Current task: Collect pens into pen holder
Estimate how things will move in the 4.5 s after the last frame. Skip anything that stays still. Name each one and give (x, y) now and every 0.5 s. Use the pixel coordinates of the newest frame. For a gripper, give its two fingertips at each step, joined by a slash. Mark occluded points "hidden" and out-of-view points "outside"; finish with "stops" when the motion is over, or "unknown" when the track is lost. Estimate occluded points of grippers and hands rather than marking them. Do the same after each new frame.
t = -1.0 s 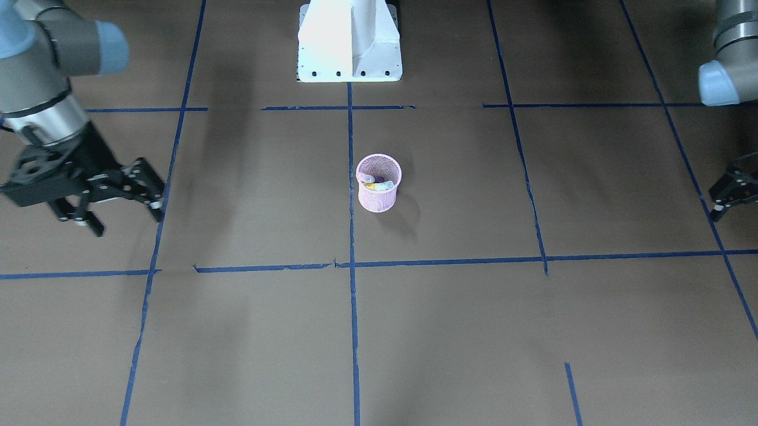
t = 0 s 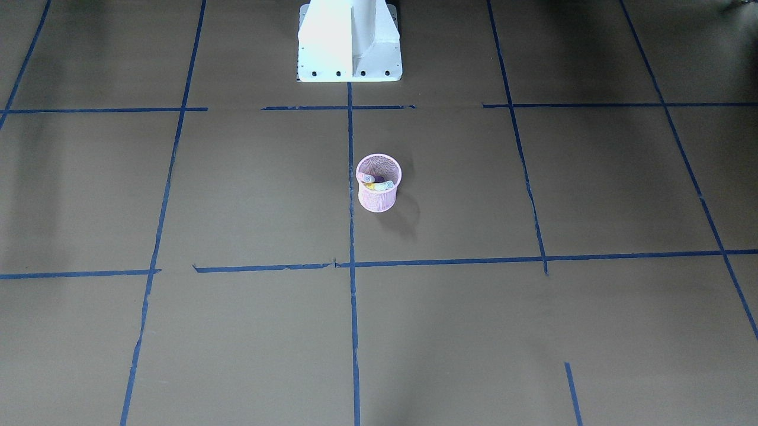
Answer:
robot's left gripper: outside outside outside outside outside/(754, 138) outside/(753, 134) outside outside stops

